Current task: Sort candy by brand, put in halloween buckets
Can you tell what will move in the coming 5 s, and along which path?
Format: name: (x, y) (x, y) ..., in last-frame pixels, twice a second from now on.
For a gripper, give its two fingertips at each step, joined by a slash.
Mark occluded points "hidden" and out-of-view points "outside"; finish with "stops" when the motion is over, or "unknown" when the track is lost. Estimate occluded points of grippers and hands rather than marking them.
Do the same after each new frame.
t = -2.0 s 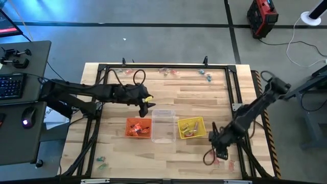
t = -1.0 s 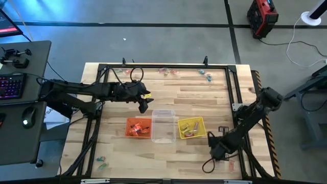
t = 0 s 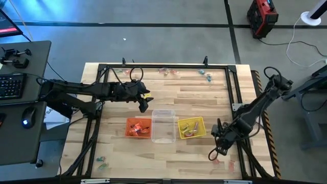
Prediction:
robot's left gripper: (150, 92)/(153, 98) (150, 92)/(153, 98) (150, 92)/(153, 98) (150, 92)/(153, 98) (150, 92)/(153, 98) (150, 92)/(153, 98) (150, 92)/(153, 98) (151, 93)/(153, 99) (151, 94)/(154, 100) (145, 82)/(147, 88) (144, 79)/(145, 84)
robot's right gripper: (217, 145)/(218, 142) (218, 145)/(218, 138) (216, 146)/(216, 140) (213, 142)/(213, 142) (191, 128)/(191, 128) (189, 130)/(191, 124) (208, 154)/(212, 149) (211, 159)/(217, 155) (215, 158)/(216, 157) (193, 136)/(194, 135) (164, 122)/(164, 122)

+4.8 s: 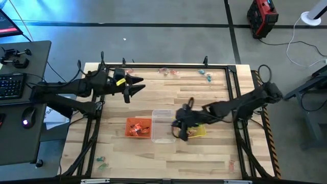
pink wrapped candy: (128, 72) (128, 72) (128, 72) (128, 72) (128, 72) (127, 72) hidden hidden hidden hidden (163, 131)
robot's left gripper: (144, 79)/(145, 85) (144, 79)/(145, 84) (144, 78)/(145, 85) (147, 88)/(151, 91) (129, 72)/(134, 72) (125, 70)/(131, 71) (125, 72)/(129, 73) (133, 69)/(133, 69) (155, 106)/(155, 106) (160, 120)/(160, 123) (140, 121)/(143, 127)
robot's right gripper: (172, 125)/(172, 125) (163, 125)/(163, 122) (162, 125)/(164, 117) (183, 89)/(187, 83) (184, 96)/(187, 91) (183, 93)/(186, 89) (183, 90)/(186, 86) (182, 80)/(185, 76) (182, 74)/(185, 69) (179, 91)/(179, 87) (182, 93)/(184, 88)

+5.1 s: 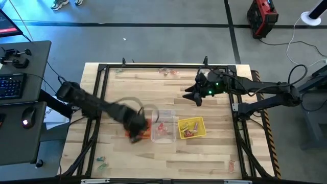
teal wrapped candy: (101, 159) hidden hidden hidden hidden hidden hidden hidden (167, 119) stops
robot's left gripper: (133, 128)/(135, 134) (105, 156)/(104, 163) (102, 155)/(100, 162) (104, 155)/(103, 162) (108, 159)/(108, 160) (148, 127)/(148, 127) (170, 114)/(171, 115) (166, 109)/(167, 115) (158, 120)/(160, 126) (150, 101)/(154, 105) (155, 69)/(160, 71)
robot's right gripper: (183, 96)/(185, 91) (184, 104)/(185, 98) (184, 105)/(185, 99) (184, 104)/(185, 98) (184, 105)/(186, 99) (183, 103)/(184, 97) (182, 102)/(183, 95) (182, 102)/(183, 95) (182, 100)/(183, 94) (181, 94)/(184, 89) (183, 78)/(187, 74)

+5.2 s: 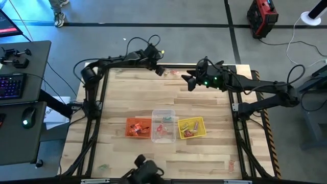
purple wrapped candy: (163, 70) hidden (163, 70) (163, 70) hidden hidden hidden hidden (164, 121) stops
robot's left gripper: (158, 67)/(162, 70) (156, 67)/(160, 71) (159, 69)/(163, 73) (156, 71)/(156, 71) (156, 79)/(156, 79) (157, 109)/(157, 109) (160, 120)/(160, 122) (152, 100)/(154, 107) (143, 84)/(145, 88) (144, 81)/(147, 84) (142, 76)/(145, 78)
robot's right gripper: (182, 75)/(187, 72) (183, 70)/(188, 68) (184, 68)/(189, 67) (184, 68)/(189, 67) (185, 68)/(190, 66) (182, 74)/(187, 72) (180, 89)/(182, 84) (182, 84)/(185, 81) (193, 95)/(199, 94) (203, 78)/(210, 78) (205, 83)/(211, 82)

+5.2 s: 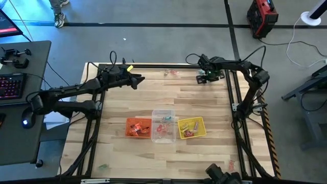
robot's left gripper: (142, 75)/(145, 78) (136, 61)/(139, 64) (133, 57)/(135, 62) (139, 66)/(141, 70) (146, 79)/(146, 82) (146, 80)/(147, 84) stops
robot's right gripper: (205, 83)/(211, 82) (207, 79)/(207, 79) (179, 92)/(179, 92) (164, 124)/(164, 124) (166, 129)/(167, 123) (192, 139)/(194, 133) (225, 161)/(232, 157) (230, 163)/(238, 159) (231, 165)/(239, 160) (228, 164)/(235, 160) (227, 164)/(233, 158)

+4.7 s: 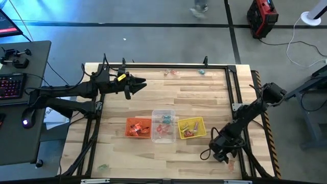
pale red wrapped candy: (231, 165) (231, 165) (231, 165) (229, 166) hidden hidden (167, 126) stops
robot's left gripper: (146, 80)/(147, 84) (146, 80)/(147, 84) (146, 80)/(147, 84) (143, 73)/(144, 78) (139, 70)/(139, 74) (145, 79)/(144, 83) (144, 76)/(144, 80) (147, 77)/(150, 78) (126, 65)/(131, 66) (117, 69)/(123, 72) (117, 68)/(121, 70)
robot's right gripper: (227, 163)/(234, 158) (229, 165)/(234, 159) (230, 164)/(232, 161) (224, 167)/(224, 167) (187, 140)/(187, 140) (168, 127)/(168, 127) (165, 123)/(167, 118) (180, 86)/(184, 81) (179, 76)/(182, 73) (176, 72)/(179, 68) (176, 70)/(179, 66)

